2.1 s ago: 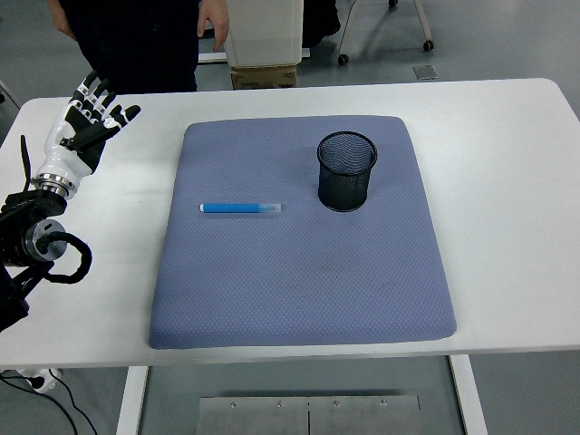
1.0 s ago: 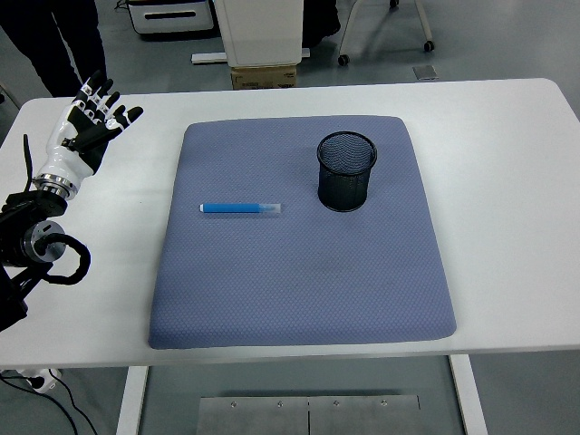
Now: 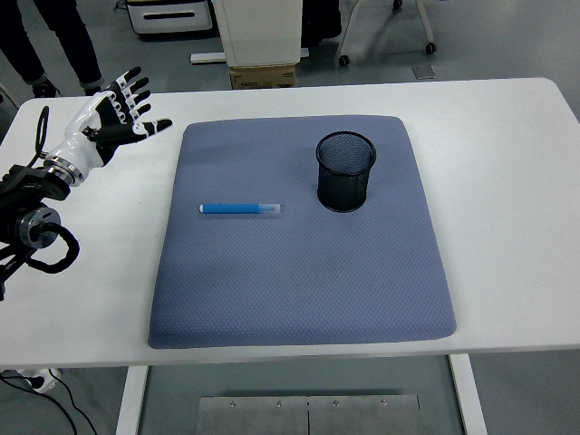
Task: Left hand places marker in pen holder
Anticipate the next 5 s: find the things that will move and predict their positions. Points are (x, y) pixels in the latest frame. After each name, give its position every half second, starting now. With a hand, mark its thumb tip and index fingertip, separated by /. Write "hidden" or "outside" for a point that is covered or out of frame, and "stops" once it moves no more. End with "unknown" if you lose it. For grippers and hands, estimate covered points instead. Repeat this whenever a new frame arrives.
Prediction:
left robot hand: (171, 122)/(140, 69) (220, 185)/(220, 118) (233, 215)/(258, 147) (232, 227)/(275, 165) (238, 236)/(286, 177) (236, 240)/(285, 187) (243, 228)/(271, 211) (247, 224)/(267, 217) (247, 226)/(266, 221) (247, 225)/(260, 225) (249, 222)/(264, 221)

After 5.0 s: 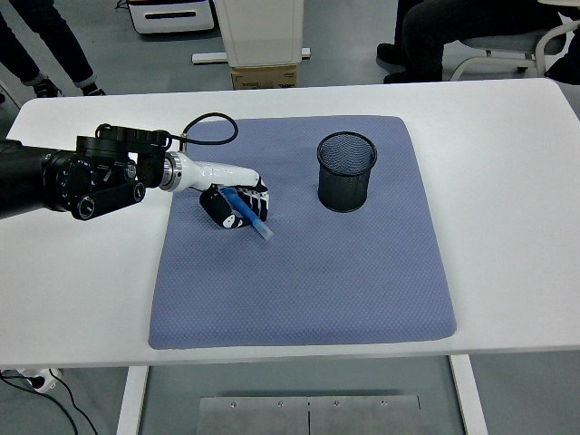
blue marker: (246, 212) (246, 213) (246, 214) (244, 214) (249, 196) (262, 158) (289, 122) (333, 113) (355, 119) (364, 125) (362, 146)
left robot hand: (249, 222)/(264, 221) (250, 223)/(269, 220) (250, 225)/(266, 223) (249, 225)/(263, 225) (254, 208)/(268, 206) (268, 170)/(282, 166) (296, 135)/(312, 129) (340, 123)/(355, 111) (361, 128)/(373, 109) (374, 128)/(383, 105) (379, 133)/(387, 104)

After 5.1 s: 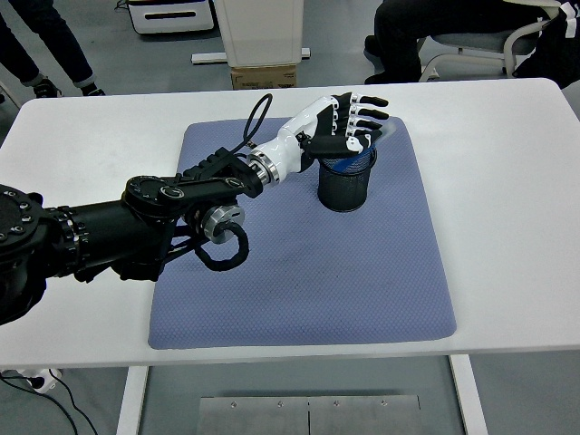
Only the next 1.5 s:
blue marker: (362, 150) (350, 164) stops
left robot hand: (381, 134)/(388, 103) (357, 104)/(345, 40) (270, 97)/(234, 34) (185, 99)/(140, 57)

